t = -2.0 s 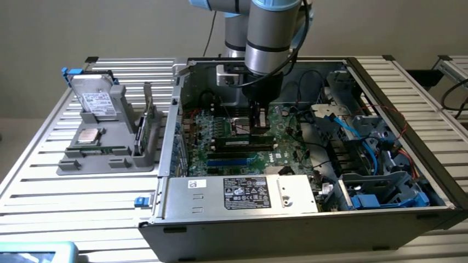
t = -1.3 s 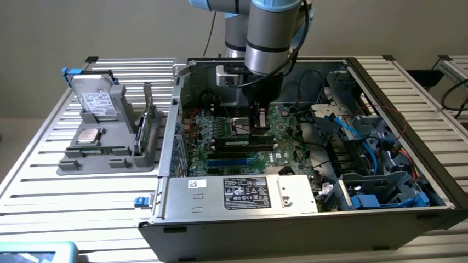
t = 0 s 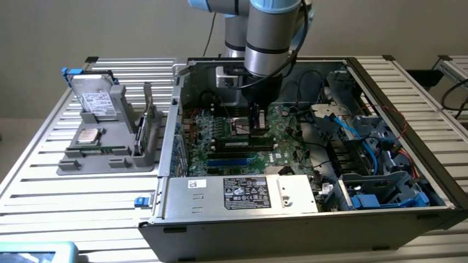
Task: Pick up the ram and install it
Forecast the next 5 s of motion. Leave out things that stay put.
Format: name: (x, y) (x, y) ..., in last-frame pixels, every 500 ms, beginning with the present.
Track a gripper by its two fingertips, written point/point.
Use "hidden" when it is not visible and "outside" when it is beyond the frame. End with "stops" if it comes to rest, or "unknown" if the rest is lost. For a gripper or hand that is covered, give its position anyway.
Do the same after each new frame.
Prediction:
gripper: (253, 141)/(253, 142) (252, 141)/(252, 142) (252, 141)/(252, 142) (252, 140)/(253, 143) (256, 137)/(257, 140) (264, 134)/(265, 137) stops

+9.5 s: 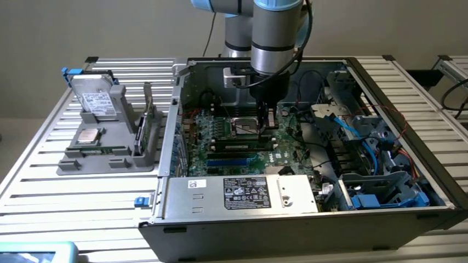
gripper: (263, 142)/(263, 142) (263, 142)/(263, 142) (260, 137)/(260, 138) (251, 136)/(251, 136) (247, 136)/(247, 136) (241, 136)/(241, 137) (238, 138)/(238, 138) (237, 139)/(237, 139) stops

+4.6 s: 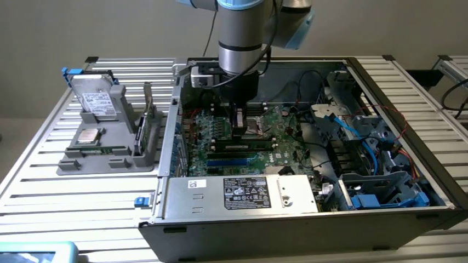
gripper: (236, 141)/(236, 141) (236, 142)/(236, 142) (236, 142)/(236, 142) (238, 139)/(239, 140) (245, 137)/(245, 137) stops

